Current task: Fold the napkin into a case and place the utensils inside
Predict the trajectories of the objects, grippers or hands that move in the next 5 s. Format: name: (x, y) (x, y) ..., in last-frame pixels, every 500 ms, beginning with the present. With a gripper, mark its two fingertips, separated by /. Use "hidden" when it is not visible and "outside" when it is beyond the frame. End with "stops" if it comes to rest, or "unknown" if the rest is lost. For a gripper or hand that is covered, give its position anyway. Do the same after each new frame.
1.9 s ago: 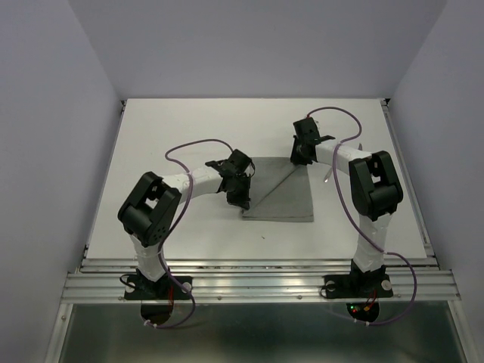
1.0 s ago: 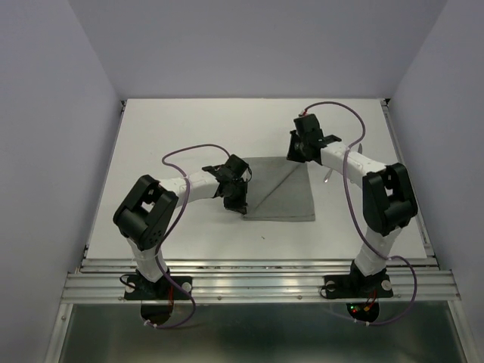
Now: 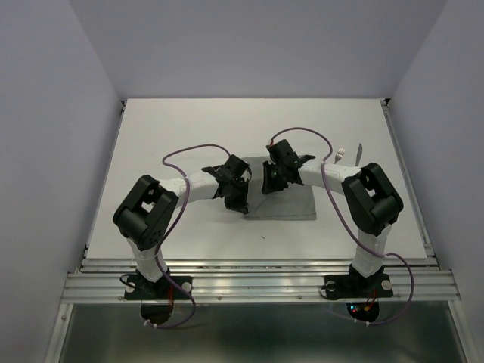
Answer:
gray cloth napkin: (278, 188) (279, 187) (279, 187) (279, 186) (279, 186) (277, 186) (272, 185) (267, 185) stops
robot's left gripper: (247, 212)/(247, 212) (249, 212)/(249, 212) (249, 212)/(249, 212) (249, 212)/(249, 212) (249, 212)/(249, 212) (243, 208)/(243, 208) (237, 203)/(237, 203) (226, 197)/(227, 197) (229, 201)/(229, 201) (229, 203)/(229, 203) (228, 177)/(228, 177)
robot's right gripper: (264, 190)/(266, 190) (281, 175)/(283, 176) (284, 165)/(286, 165) (301, 160)/(303, 160) (301, 157)/(302, 158) (301, 152)/(303, 152) (301, 157)/(302, 157) (305, 131)/(308, 132) (303, 138)/(306, 139) (302, 140)/(306, 141) (307, 152)/(310, 153)

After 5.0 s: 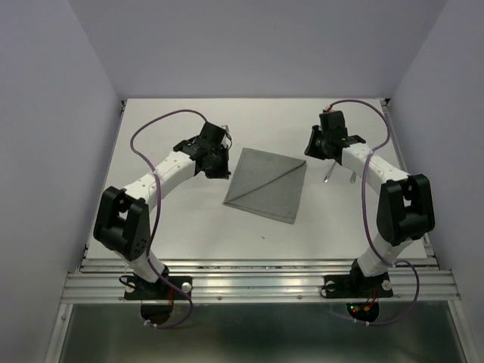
gray cloth napkin: (267, 185) (267, 185) (267, 185) (271, 187) (276, 189) (276, 189) (276, 189) (278, 189) stops
robot's left gripper: (228, 177)/(228, 177) (231, 175)/(231, 175) (225, 187)/(230, 186) (238, 202)/(240, 201) (223, 193)/(227, 192) (230, 171)/(244, 168) (233, 173)/(245, 171) (241, 173)/(249, 171) (247, 172)/(247, 172) stops
robot's right gripper: (307, 152)/(310, 153) (308, 170)/(311, 170) (296, 175)/(299, 176) (295, 173)/(298, 174) (295, 169)/(298, 170) (292, 167)/(295, 168) (290, 168)/(293, 168) (289, 168)/(292, 169) (288, 169)/(291, 169) (281, 172)/(285, 173) (258, 191)/(269, 190)

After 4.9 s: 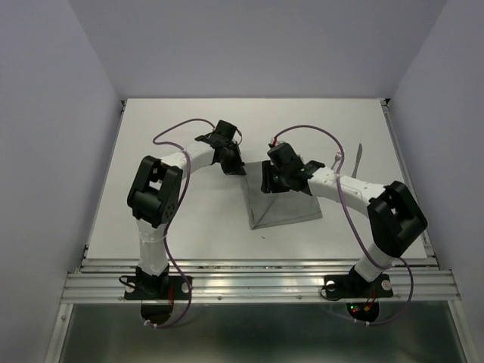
gray cloth napkin: (279, 192) (277, 192) (277, 193) (277, 193) (275, 191) (239, 184) (181, 179) (152, 178) (182, 184) (215, 186) (222, 186)
robot's left gripper: (245, 174)/(245, 174) (246, 172)/(246, 172) (245, 174)/(245, 174) (245, 174)/(245, 174) (242, 173)/(242, 173) (210, 155)/(210, 155) (162, 142)/(162, 142) (133, 134)/(133, 134) (205, 150)/(205, 150) (242, 152)/(242, 152) (252, 160)/(252, 160)
robot's right gripper: (262, 188)/(271, 187) (247, 204)/(258, 201) (245, 214)/(255, 210) (248, 212)/(252, 210) (250, 210)/(250, 210) (215, 195)/(215, 195) (172, 186)/(172, 186) (146, 187)/(146, 187) (209, 194)/(209, 194) (243, 192)/(243, 192) (250, 198)/(250, 198)

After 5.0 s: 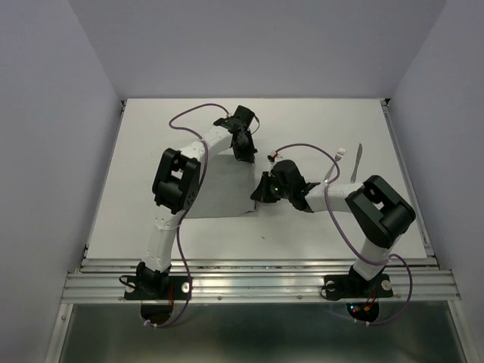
gray cloth napkin: (222, 186) (226, 185) (230, 173) (233, 168) (234, 168) (234, 168) (234, 168) (231, 167) (224, 175) (221, 181) (221, 181)
robot's left gripper: (252, 160)/(252, 160) (256, 160)/(256, 160) (258, 145)/(258, 145) (264, 147)/(264, 147) (265, 150)/(272, 148) (264, 136)/(269, 134) (229, 136)/(234, 134) (228, 150)/(234, 148) (225, 154)/(230, 152) (248, 158)/(258, 157) (251, 165)/(259, 165)
robot's right gripper: (250, 199)/(250, 199) (253, 204)/(254, 204) (263, 208)/(272, 208) (279, 197)/(288, 200) (284, 196)/(293, 200) (279, 163)/(287, 166) (265, 146)/(276, 150) (264, 145)/(265, 145) (262, 161)/(262, 161) (270, 171)/(273, 173) (267, 170)/(271, 173)

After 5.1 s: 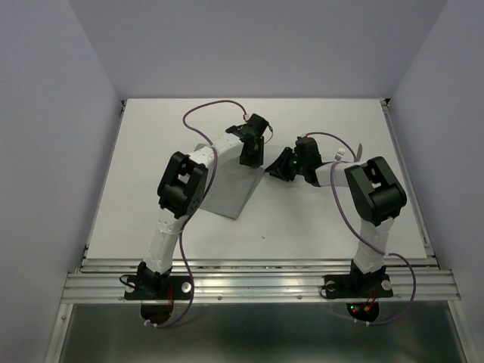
robot's left gripper: (251, 165)/(259, 165) (253, 166)/(258, 166) (252, 160)/(262, 161) (255, 158)/(263, 158) (258, 162)/(258, 162) (258, 163)/(258, 163) (261, 160)/(261, 160) (253, 158)/(259, 158) (245, 157)/(256, 156) (251, 161)/(255, 160) (253, 161)/(254, 161)

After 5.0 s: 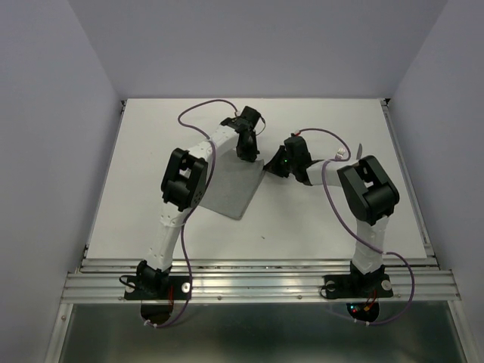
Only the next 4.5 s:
robot's right gripper: (267, 168)/(268, 168) (273, 169)/(278, 171) (268, 167)/(272, 170) (265, 166)/(269, 168) stops

